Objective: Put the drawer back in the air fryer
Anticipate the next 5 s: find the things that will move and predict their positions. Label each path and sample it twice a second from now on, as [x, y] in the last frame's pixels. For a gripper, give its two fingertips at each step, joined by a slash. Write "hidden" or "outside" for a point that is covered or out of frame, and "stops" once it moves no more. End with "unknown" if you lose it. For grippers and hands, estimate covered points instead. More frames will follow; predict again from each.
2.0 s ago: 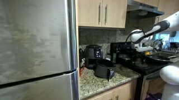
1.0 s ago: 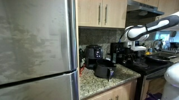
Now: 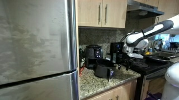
black air fryer drawer: [105, 69] [105, 69] [105, 69] [105, 69] [105, 69] [105, 69] [105, 69] [106, 68] [104, 69] [102, 68] [100, 65]
gripper: [126, 70]/[119, 69] [119, 68]/[112, 67] [118, 67]/[112, 66] [117, 66]/[111, 65] [118, 71]/[111, 70] [115, 72]/[108, 71] [113, 73]/[108, 73] [112, 71]/[110, 72] [111, 72]/[108, 72] [110, 70]/[108, 70] [107, 63]/[105, 64]

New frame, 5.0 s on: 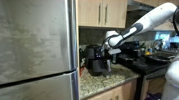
black air fryer drawer: [100, 65] [99, 65] [99, 66] [98, 66] [97, 65] [96, 64] [95, 63] [94, 62] stops
gripper: [107, 63]/[105, 64] [106, 63]/[104, 64] [105, 67]/[103, 67] [104, 65]/[101, 66] [104, 66]/[101, 66] [101, 63]/[99, 63] [101, 63]/[99, 64] [99, 62]/[97, 62] [99, 62]/[97, 62] [99, 61]/[97, 62] [102, 59]/[97, 59]

